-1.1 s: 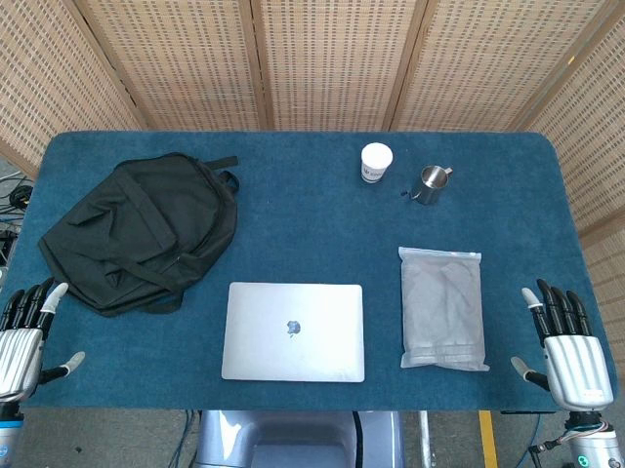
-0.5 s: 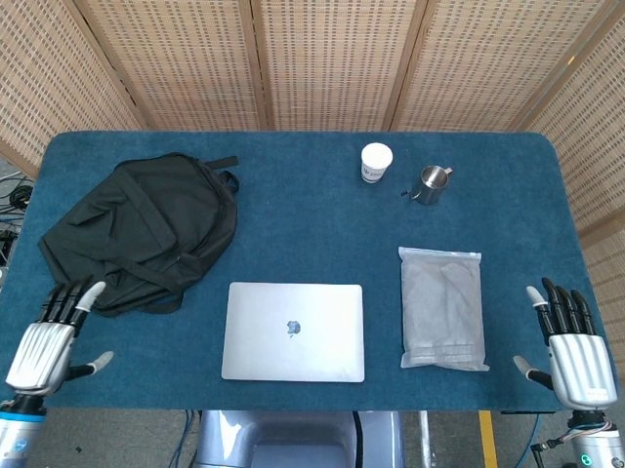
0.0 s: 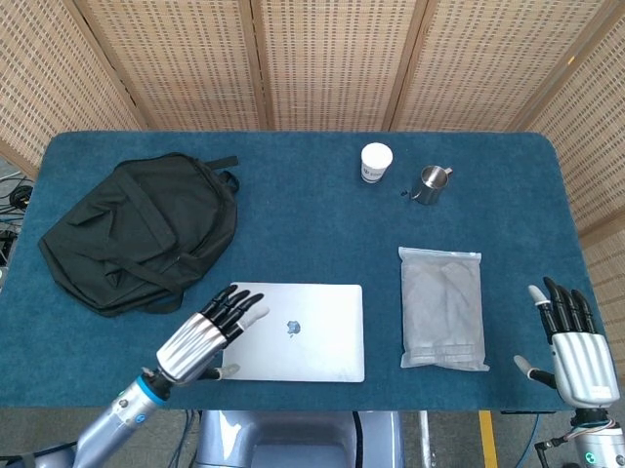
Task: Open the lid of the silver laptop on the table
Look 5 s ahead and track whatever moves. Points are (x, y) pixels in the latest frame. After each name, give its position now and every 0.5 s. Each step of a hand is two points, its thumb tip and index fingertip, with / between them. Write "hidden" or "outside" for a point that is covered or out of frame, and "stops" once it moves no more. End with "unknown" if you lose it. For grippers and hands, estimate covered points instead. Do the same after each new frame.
silver laptop: (293, 332) (293, 332) (293, 332) (293, 332) (294, 330) (297, 321) (299, 316) (298, 299) (295, 290) (293, 285) (292, 285)
left hand: (237, 368)/(268, 310) (276, 382)/(315, 332) (285, 386)/(325, 338) (289, 386)/(329, 339) (292, 382)/(330, 338) (297, 370)/(330, 337) (300, 363)/(331, 327) (297, 331)/(323, 290) (292, 311)/(316, 268) (286, 294)/(308, 252) (278, 288)/(299, 244)
right hand: (517, 358)/(531, 287) (520, 357)/(536, 286) (520, 356)/(537, 285) (521, 356)/(538, 285) (522, 356)/(538, 285) (521, 356)/(537, 285) (517, 358)/(532, 287) (493, 368)/(487, 302) (453, 366)/(430, 328) (417, 357)/(385, 336) (380, 349)/(353, 333)

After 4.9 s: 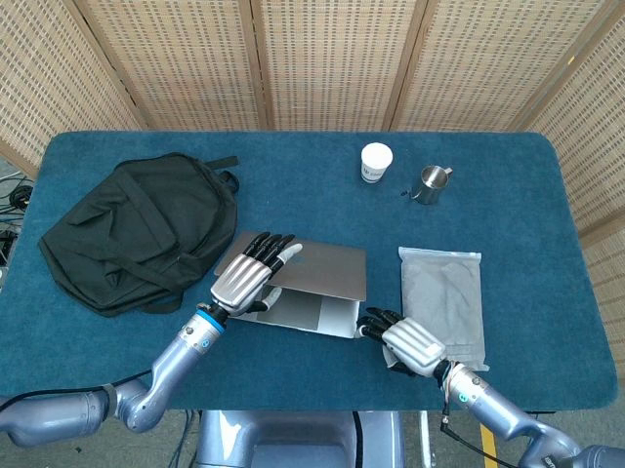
silver laptop: (292, 285) (291, 285) (289, 284) (287, 282) (286, 281) (286, 280) (287, 278) (288, 272) (290, 264) (292, 259) (292, 257)
left hand: (280, 289)/(302, 246) (268, 284)/(288, 239) (259, 280)/(278, 231) (252, 277)/(271, 228) (249, 272)/(269, 224) (250, 261)/(270, 213) (253, 242)/(271, 195) (255, 214)/(270, 169) (257, 196)/(270, 150) (257, 183)/(268, 137) (260, 180)/(272, 136)
right hand: (385, 349)/(357, 333) (361, 347)/(337, 330) (353, 336)/(331, 317) (351, 341)/(330, 323) (351, 342)/(329, 327) (351, 342)/(329, 329) stops

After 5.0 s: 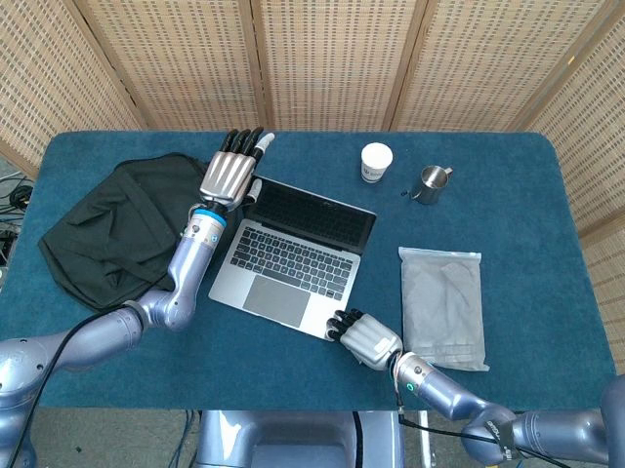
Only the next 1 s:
left hand: (260, 180)/(272, 136) (232, 174)/(243, 123) (121, 215)/(100, 144)
right hand: (350, 343)/(327, 332) (367, 321)/(344, 295) (473, 311)/(447, 252)

